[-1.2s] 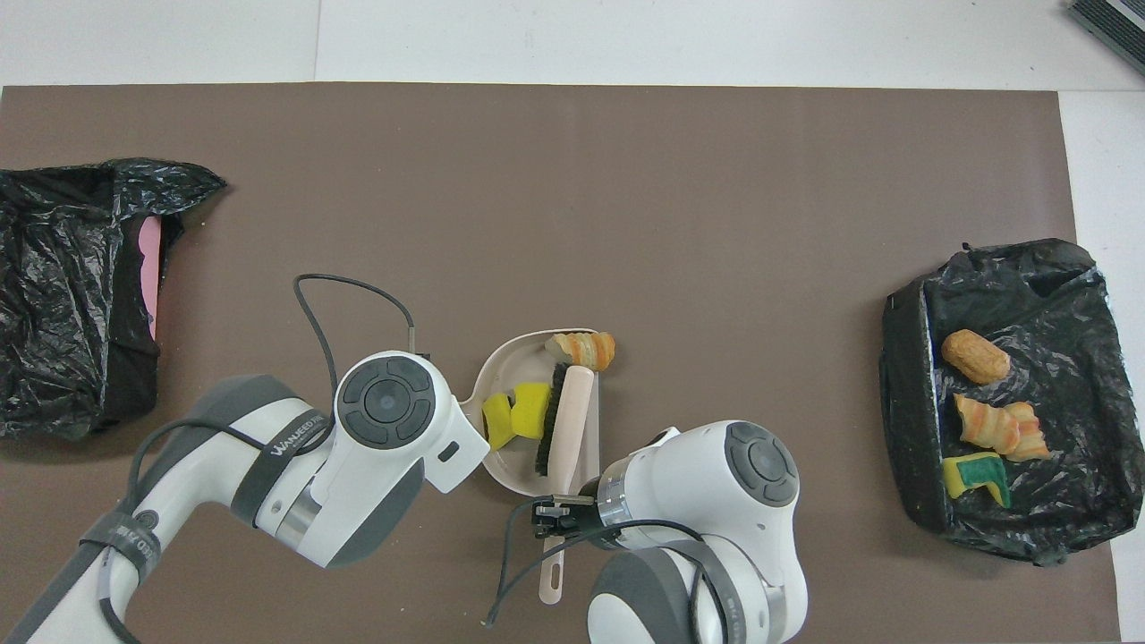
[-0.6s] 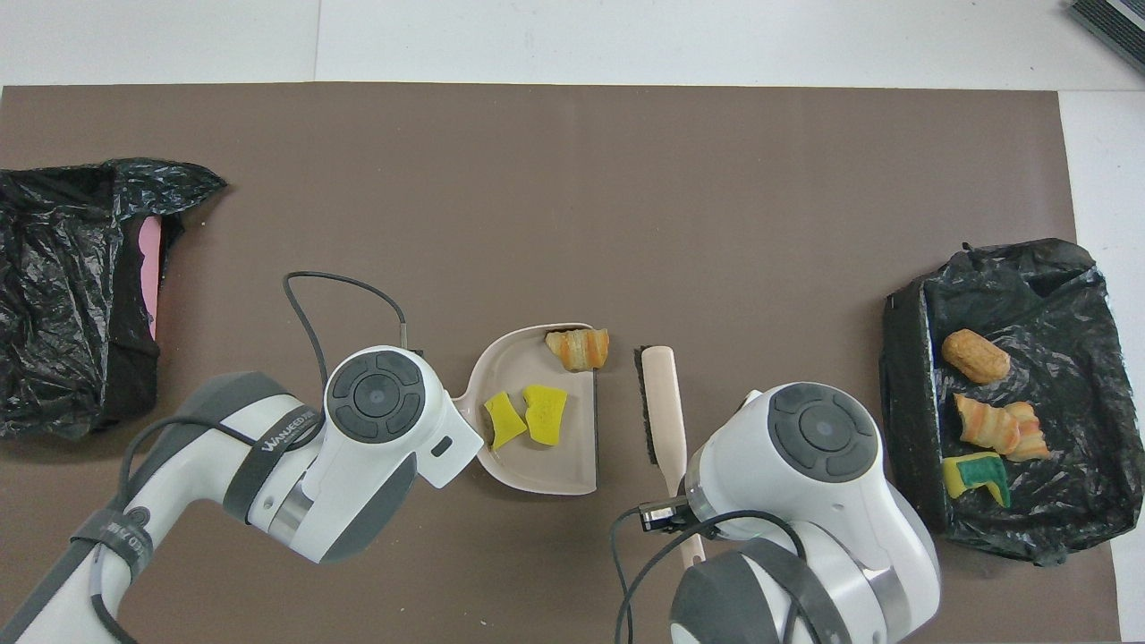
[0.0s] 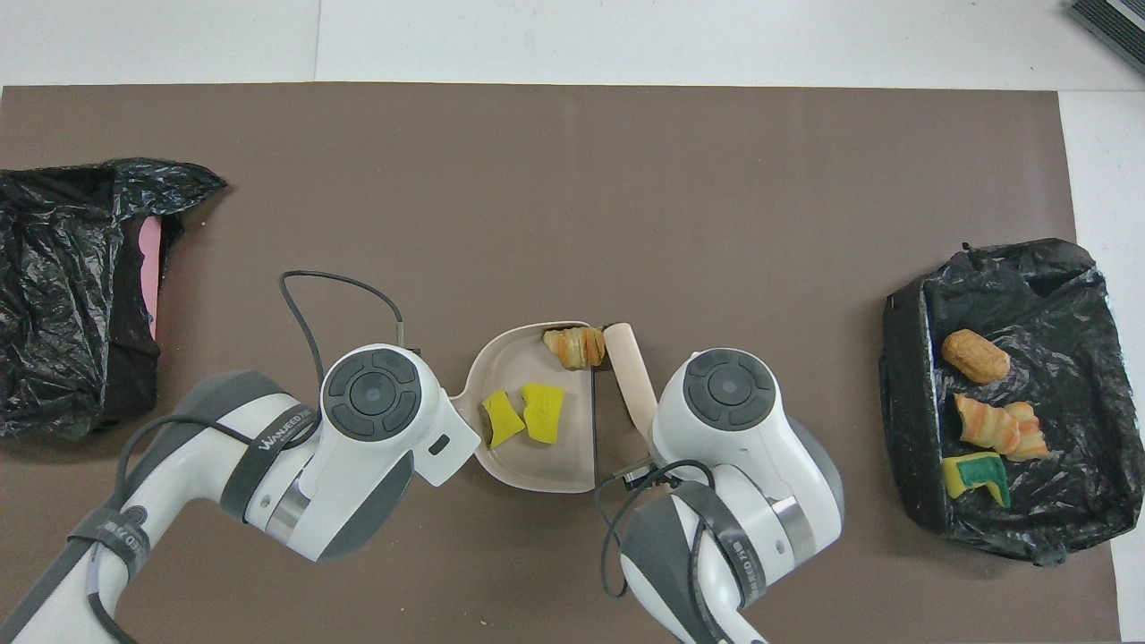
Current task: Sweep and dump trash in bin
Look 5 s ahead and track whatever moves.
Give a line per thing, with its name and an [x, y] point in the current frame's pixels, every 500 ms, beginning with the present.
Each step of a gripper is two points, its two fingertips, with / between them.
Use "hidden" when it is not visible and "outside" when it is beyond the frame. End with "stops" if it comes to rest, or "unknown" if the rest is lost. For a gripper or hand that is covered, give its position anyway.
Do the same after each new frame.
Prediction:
beige dustpan: [521, 406] [521, 404] [512, 390] [422, 327] [282, 285] [130, 250] [5, 268] [0, 301] hidden hidden [9, 242]
beige hand brush: [651, 426] [642, 454] [679, 502] [652, 520] [606, 529] [586, 538] stops
striped croissant piece: [574, 347] [539, 356] [530, 340] [439, 276] [294, 234] [131, 201] hidden hidden [16, 276] stops
larger yellow sponge piece: [542, 411] [542, 410] [535, 396] [450, 333] [316, 289] [170, 252] [7, 268] hidden [29, 337] [20, 342] [20, 342]
smaller yellow sponge piece: [503, 419] [503, 417] [496, 403] [406, 345] [271, 312] [128, 291] hidden hidden [8, 376] [4, 385] [4, 385]
robot's left gripper: [414, 420]/[414, 397] [414, 419]/[414, 396] [408, 409]/[408, 386] [305, 342]/[303, 318] [180, 339]/[174, 314] [17, 337]/[2, 313] outside outside outside outside outside
robot's right gripper: [677, 470]/[660, 477] [670, 511]/[650, 516] [701, 575]/[679, 574] [672, 584]/[651, 583] [608, 595]/[588, 594] [597, 599]/[578, 599] [612, 573]/[551, 570] [717, 497]/[640, 482] [853, 437]/[773, 401] [978, 384]/[889, 351] [1059, 352]/[962, 331]

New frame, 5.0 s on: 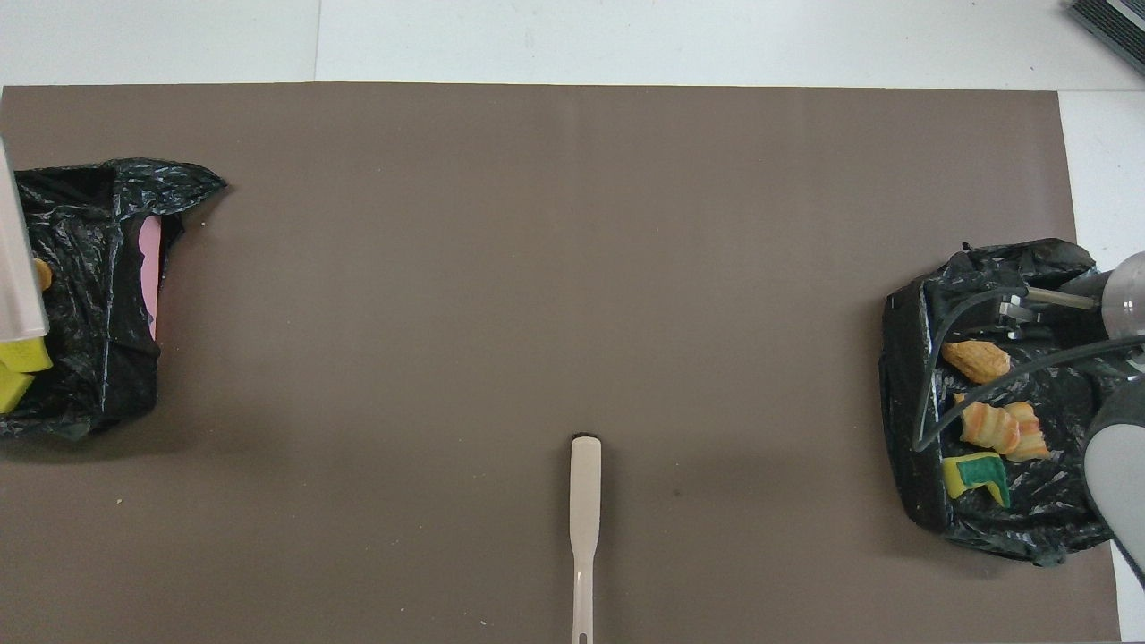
beige dustpan: [0, 247] [121, 187] [323, 181] [494, 202] [569, 218] [568, 226] stops
robot's left gripper: outside outside [253, 288]/[228, 274] [474, 307]/[450, 301] [569, 308]/[547, 305] [572, 313]/[544, 311] [558, 265]/[488, 265] [385, 237]/[300, 225] [145, 272]/[40, 245] [96, 312]/outside [84, 316]/outside
robot's right gripper: [1054, 354]/[957, 331] [1121, 328]/[1018, 313] outside/[1052, 285] outside/[1049, 284] outside/[1058, 281] outside/[1051, 281] outside/[1047, 289] outside/[1038, 305] outside/[1038, 319] stops

